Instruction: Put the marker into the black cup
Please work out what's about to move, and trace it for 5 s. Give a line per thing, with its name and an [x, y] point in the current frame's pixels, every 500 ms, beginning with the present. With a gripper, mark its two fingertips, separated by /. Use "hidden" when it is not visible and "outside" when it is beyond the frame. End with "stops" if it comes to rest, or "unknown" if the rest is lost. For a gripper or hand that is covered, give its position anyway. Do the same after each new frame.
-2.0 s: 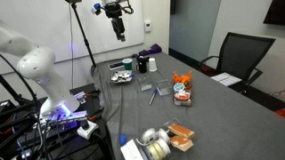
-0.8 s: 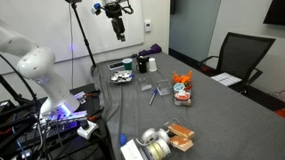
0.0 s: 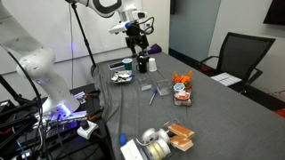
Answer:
gripper: [145, 55]/[135, 55] [151, 63]/[139, 60] [154, 65]/[142, 62] [154, 65]/[142, 62] [154, 69]/[142, 66] [157, 78]/[145, 75] [157, 85]/[145, 81] [159, 88]/[148, 85] [158, 89]/[147, 86] [157, 93]/[146, 90] [158, 93]/[149, 90]

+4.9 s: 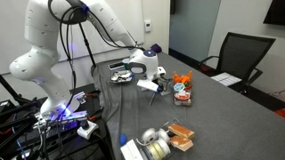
blue-capped marker: [153, 97] [153, 97] [153, 97] [152, 97] [151, 97] [149, 96] [145, 95] [139, 90] [134, 79] [136, 70] hidden
gripper: [158, 93]/[148, 90] [156, 94]/[151, 93] [156, 95]/[151, 93] [155, 94]/[153, 93] [155, 94]/[153, 93] [152, 92]/[150, 92] [149, 92]/[146, 91] [141, 89]/[138, 88] [137, 75]/[135, 74] [136, 66]/[134, 66] [136, 57]/[133, 57]

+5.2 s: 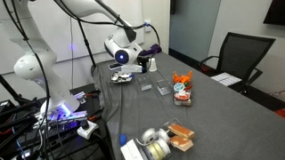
gripper: [136, 56]/[133, 56] [135, 55]/[133, 55] [136, 43]/[133, 43] [141, 44]/[139, 44] [143, 48]/[141, 48] [142, 49]/[140, 49] [142, 49]/[140, 49] [142, 50]/[140, 50] [143, 50]/[141, 50] [143, 53]/[141, 53] [143, 55]/[141, 55]

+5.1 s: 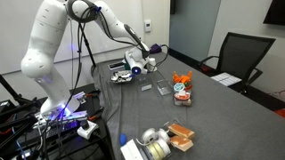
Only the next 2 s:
gripper: [143, 55]/[140, 55] [143, 54]/[135, 53] [141, 53]/[132, 52] [140, 53]/[131, 53] [140, 55]/[131, 55]

